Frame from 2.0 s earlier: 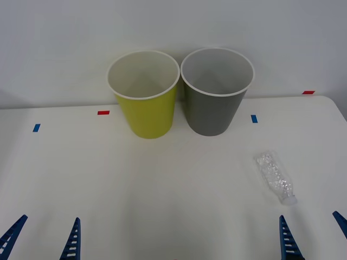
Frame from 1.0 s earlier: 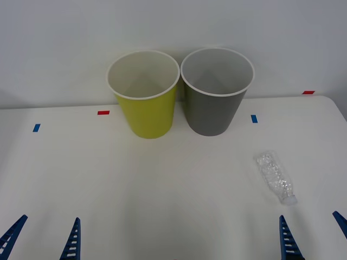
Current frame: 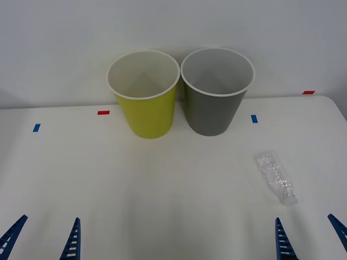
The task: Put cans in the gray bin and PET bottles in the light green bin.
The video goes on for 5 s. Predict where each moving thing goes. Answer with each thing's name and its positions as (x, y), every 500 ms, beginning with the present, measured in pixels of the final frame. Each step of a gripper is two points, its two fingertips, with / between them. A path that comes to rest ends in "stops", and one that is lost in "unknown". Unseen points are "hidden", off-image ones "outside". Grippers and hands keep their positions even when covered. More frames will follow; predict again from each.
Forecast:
robot's right gripper: (280, 221)/(328, 218) (280, 219)/(330, 215) (279, 199)/(325, 196) (286, 182)/(329, 180) (279, 167)/(318, 167) (283, 170)/(324, 172) (282, 170)/(322, 170) (287, 171)/(327, 165) (274, 169)/(308, 164) (268, 168)/(302, 163) (271, 166)/(304, 161)

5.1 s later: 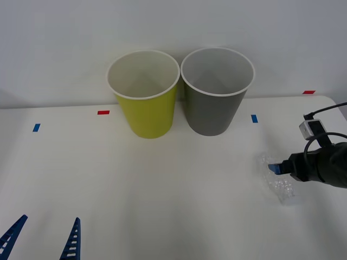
clear plastic PET bottle: (275, 177) (275, 177) (275, 177) (275, 177) (275, 177) (275, 177) (279, 177) (281, 177) (285, 178) (287, 172) (302, 153)
robot's right gripper: (271, 165)/(303, 160) (266, 166)/(298, 161) (267, 168)/(299, 165) (260, 167)/(291, 165) (261, 166)/(292, 167) (263, 166)/(294, 167) (262, 165)/(293, 168) (264, 166)/(295, 169) (272, 165)/(284, 165) (277, 160)/(280, 160) (296, 148)/(300, 147)

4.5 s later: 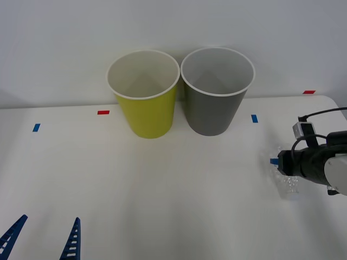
clear plastic PET bottle: (287, 171) (303, 152) (314, 131) (300, 100) (285, 69) (263, 51) (241, 32) (207, 9) (177, 3) (149, 11) (140, 15)
robot's right gripper: (277, 159)/(280, 159) (298, 147)/(301, 147) (304, 118)/(308, 118) (289, 85)/(293, 84) (274, 52)/(278, 51) (252, 20)/(256, 19) (231, 14)/(235, 13) outside outside outside (123, 1)/outside

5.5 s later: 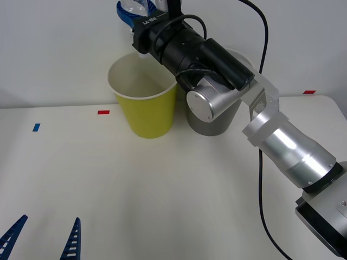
clear plastic PET bottle: (139, 14) (136, 22) hidden hidden hidden hidden hidden hidden hidden hidden hidden
robot's right gripper: (120, 0)/outside (101, 6)/outside (100, 5)/outside (102, 16)/outside (138, 18)/(179, 3) (210, 37)/(254, 27) (263, 53)/(310, 50) (276, 60)/(321, 60) (285, 104)/(332, 102) (292, 147)/(341, 145) (289, 178)/(340, 178)

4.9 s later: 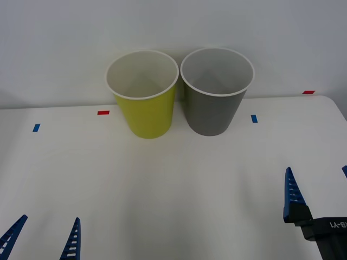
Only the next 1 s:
robot's right gripper: (291, 171)/(342, 170) (281, 193)/(330, 193) (277, 201)/(326, 201)

